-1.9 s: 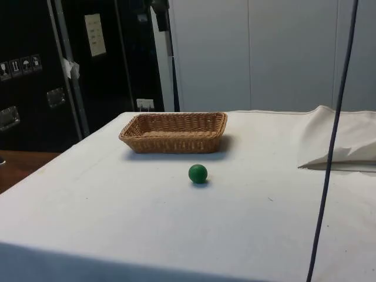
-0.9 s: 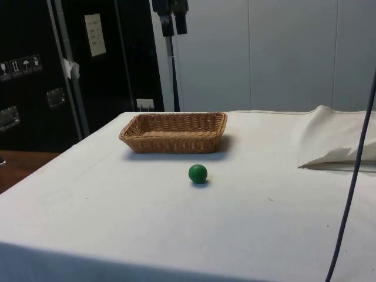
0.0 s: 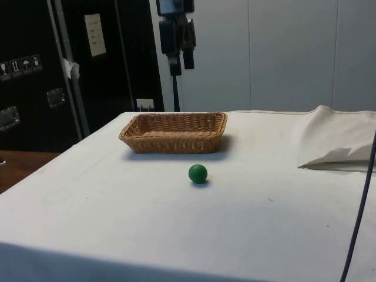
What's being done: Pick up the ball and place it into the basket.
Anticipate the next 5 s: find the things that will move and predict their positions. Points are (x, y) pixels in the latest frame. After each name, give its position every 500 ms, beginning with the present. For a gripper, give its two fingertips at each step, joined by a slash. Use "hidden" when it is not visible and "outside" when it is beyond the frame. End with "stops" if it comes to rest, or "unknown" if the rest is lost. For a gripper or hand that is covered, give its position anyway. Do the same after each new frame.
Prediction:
green ball: (198, 174) (198, 174) (198, 174) (198, 174) (198, 173) (199, 172) (200, 171) (198, 166) (192, 153) (186, 133) (177, 112)
black two-finger gripper: (176, 74)/(189, 68) (181, 100)/(193, 91) (185, 126)/(198, 114) (190, 147)/(202, 132) (193, 166)/(205, 148) (194, 175)/(206, 156) (195, 178)/(205, 163) (195, 175)/(201, 165) (189, 162)/(195, 152) (182, 143)/(188, 134) (172, 121)/(179, 113)

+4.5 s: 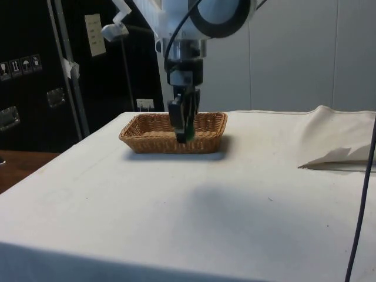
green ball: (186, 132) (176, 110) (167, 89) (160, 74) (158, 71) (160, 76) (165, 94) (166, 112) (168, 125) (172, 128) (173, 127)
black two-finger gripper: (182, 142)/(188, 133) (172, 119)/(179, 112) (162, 97)/(169, 91) (155, 81)/(162, 76) (153, 78)/(161, 73) (156, 82)/(163, 78) (161, 100)/(167, 95) (163, 118)/(168, 112) (160, 126)/(169, 117) (157, 127)/(170, 115) (154, 118)/(168, 105)

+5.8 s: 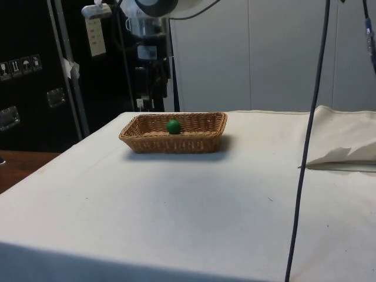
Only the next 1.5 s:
black two-finger gripper: (147, 108)/(163, 97) (146, 107)/(162, 96) (143, 92)/(160, 82) (142, 79)/(159, 71)

